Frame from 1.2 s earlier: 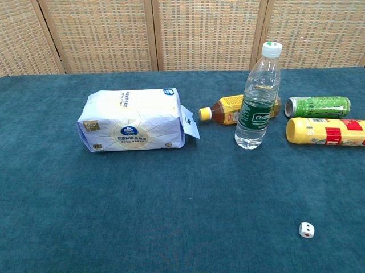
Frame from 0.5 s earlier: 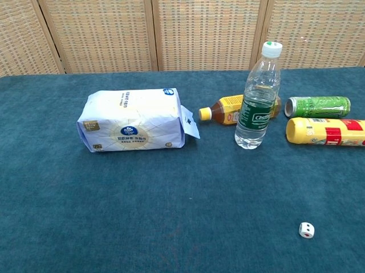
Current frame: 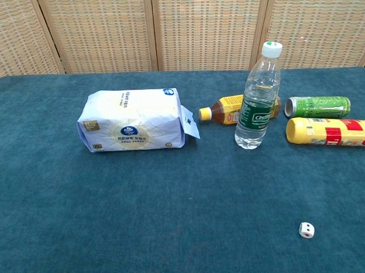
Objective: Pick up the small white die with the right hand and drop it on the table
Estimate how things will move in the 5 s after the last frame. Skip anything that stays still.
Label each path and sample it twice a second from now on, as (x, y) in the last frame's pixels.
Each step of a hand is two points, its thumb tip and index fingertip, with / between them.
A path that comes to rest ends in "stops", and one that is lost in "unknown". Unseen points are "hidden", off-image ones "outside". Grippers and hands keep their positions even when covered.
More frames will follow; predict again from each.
black and silver robot hand: outside outside outside outside outside outside (354, 247)/(320, 204) (330, 243)/(303, 208) (321, 249)/(297, 215) (315, 245)/(292, 215) (313, 240)/(294, 214)

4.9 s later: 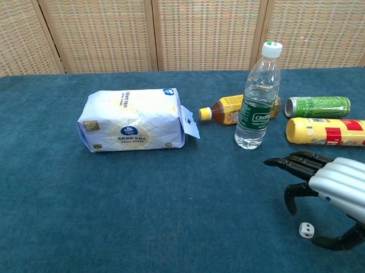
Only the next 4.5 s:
small white die: (307, 230) (307, 230) (307, 230) (307, 231) (307, 231) (310, 216) (332, 166) (348, 148) (344, 175) hidden
black and silver robot hand: (314, 241)/(294, 213) (313, 239)/(296, 217) (311, 239)/(297, 219) (312, 241)/(300, 223) (312, 241)/(303, 224) (315, 225)/(306, 207) (335, 175)/(329, 158) (355, 140)/(348, 121) (362, 146)/(354, 124) (364, 151)/(362, 129)

